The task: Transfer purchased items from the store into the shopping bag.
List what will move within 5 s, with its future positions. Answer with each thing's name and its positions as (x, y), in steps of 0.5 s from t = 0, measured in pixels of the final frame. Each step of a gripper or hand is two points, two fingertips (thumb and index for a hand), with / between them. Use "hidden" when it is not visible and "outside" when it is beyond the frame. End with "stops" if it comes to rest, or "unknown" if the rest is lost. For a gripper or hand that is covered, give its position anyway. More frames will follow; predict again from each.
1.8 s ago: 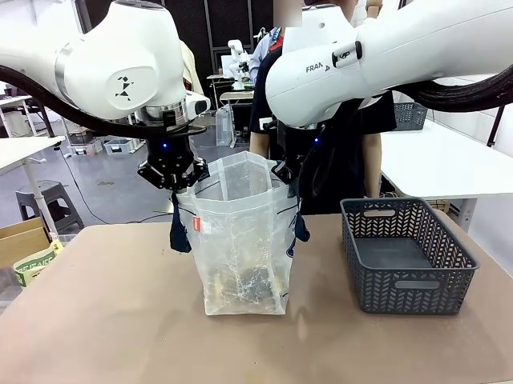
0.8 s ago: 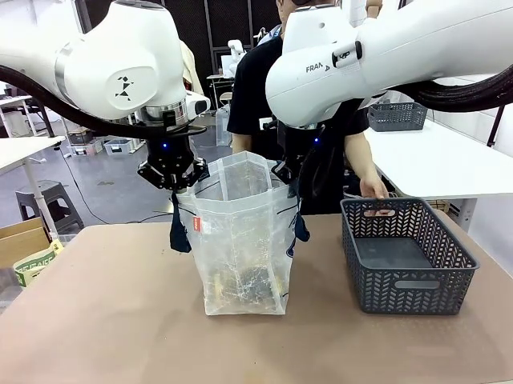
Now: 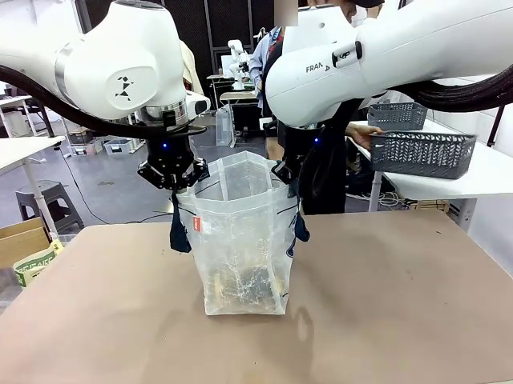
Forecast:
translucent shopping bag with blue handles: (241, 236) (241, 236) (241, 236) (241, 236) (242, 237) (243, 239) (243, 241) (244, 244) stops
dark gray plastic basket: (422, 154) (447, 146) (460, 151) stops
dark gray plastic basket: (398, 117) (398, 117) (398, 117) (397, 117) (397, 117) (397, 117) (396, 117) (401, 122) (414, 130) (425, 133) (430, 134)
hand on the left: outside outside outside outside outside outside (323, 228)/(330, 238) (321, 226)/(327, 236) (318, 226)/(324, 237) (315, 226)/(321, 236) (313, 227)/(319, 237)
hand on the right: (382, 130)/(380, 143) (412, 133)/(409, 144) (421, 136)/(418, 146) (404, 130)/(402, 142) outside outside (370, 117)/(370, 124) (378, 114)/(381, 122) (394, 119)/(400, 126) (397, 115)/(401, 123) outside
robot's left gripper: (180, 201)/(179, 201) (180, 201)/(179, 201) (180, 201)/(179, 201) (180, 201)/(179, 201) (191, 195)/(190, 195) (194, 199)/(193, 200) (206, 204)/(205, 204) (222, 207)/(221, 207) (227, 209)/(226, 209) (237, 209)/(236, 209) (238, 207)/(237, 208)
robot's right gripper: (297, 199)/(297, 199) (297, 199)/(297, 199) (297, 199)/(297, 199) (297, 199)/(297, 199) (285, 199)/(285, 199) (279, 198)/(279, 198) (274, 199)/(274, 200) (268, 199)/(268, 199) (267, 199)/(267, 199) (267, 199)/(267, 199) (258, 199)/(258, 199)

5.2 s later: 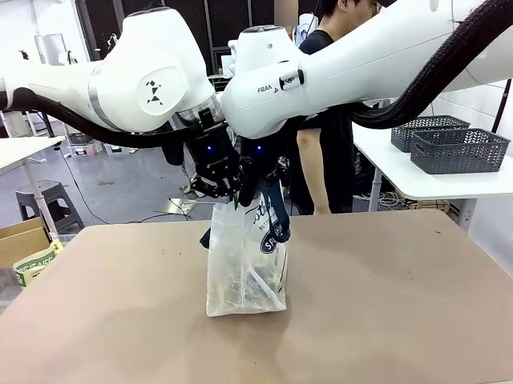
hand on the left: (313, 228)/(319, 238) (318, 226)/(325, 236) (304, 224)/(308, 235) (294, 213)/(298, 222) (294, 211)/(298, 218) (293, 209)/(297, 216) (296, 209)/(299, 215) (295, 210)/(299, 216) (295, 212)/(300, 218) stops
robot's left gripper: (239, 206)/(237, 206) (254, 192)/(234, 201) (267, 182)/(232, 203) (267, 195)/(228, 215) (257, 211)/(228, 220) (246, 215)/(235, 218) (240, 214)/(239, 215) stops
robot's right gripper: (256, 199)/(256, 199) (254, 197)/(253, 197) (254, 197)/(253, 197) (252, 197)/(252, 197) (252, 198)/(252, 198) (251, 198)/(251, 198) (247, 198)/(247, 198) (246, 196)/(242, 196) (261, 193)/(237, 192) (287, 177)/(251, 171) (297, 161)/(262, 152)

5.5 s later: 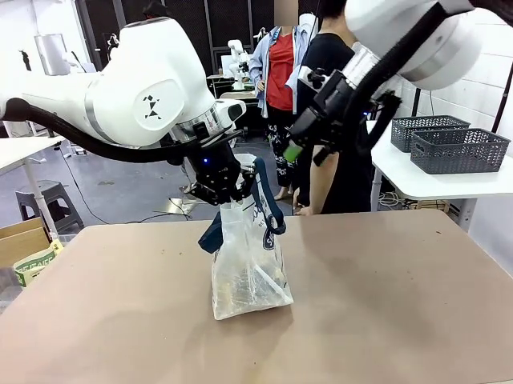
translucent shopping bag with blue handles: (248, 246) (248, 246) (248, 245) (248, 243) (237, 214) (214, 194) (170, 178) (128, 173) (103, 186) (78, 203) (62, 227)
robot's left gripper: (240, 214)/(239, 215) (240, 215)/(239, 215) (240, 215)/(239, 215) (238, 215)/(237, 215) (230, 178)/(229, 178) (205, 156)/(204, 156) (158, 134)/(157, 134) (108, 137)/(106, 137) (82, 154)/(81, 154) (51, 173)/(50, 173) (40, 200)/(39, 200)
robot's right gripper: (316, 166)/(289, 160) (334, 174)/(307, 173) stops

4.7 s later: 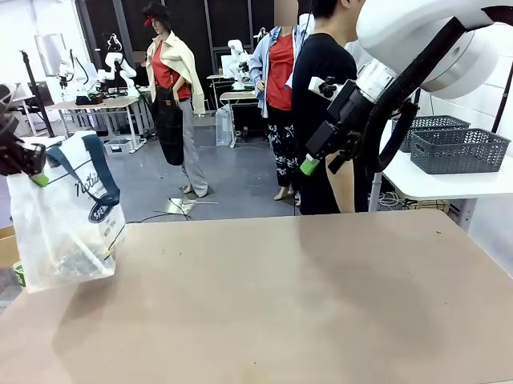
translucent shopping bag with blue handles: (66, 211) (61, 235) (61, 247) stops
robot's left gripper: (44, 184)/(43, 184) (37, 207)/(36, 208) (30, 220)/(29, 221) (31, 220)/(29, 220) (42, 218)/(26, 219) (49, 207)/(16, 209) (49, 197)/(9, 200) (49, 197)/(8, 200) (70, 175)/(33, 180) (121, 182)/(101, 189) (131, 203)/(120, 204)
robot's right gripper: (330, 173)/(304, 172) (330, 173)/(304, 172) (330, 173)/(304, 172) (330, 173)/(304, 172) (330, 173)/(304, 172) (330, 173)/(304, 172) (330, 173)/(304, 172) (330, 173)/(304, 172) (330, 173)/(304, 172) (314, 173)/(292, 177) (295, 182)/(283, 193)

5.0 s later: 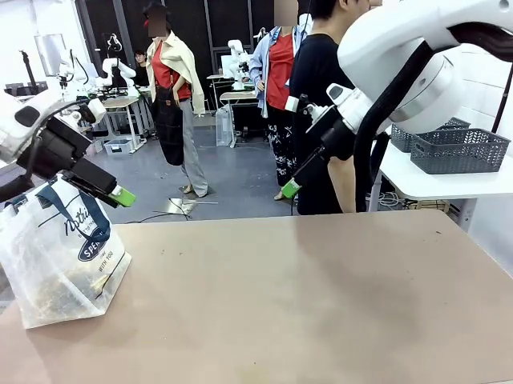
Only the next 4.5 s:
robot's left gripper: (131, 203)/(120, 204) (133, 205)/(122, 205) (153, 214)/(148, 210) (167, 217)/(163, 212) stops

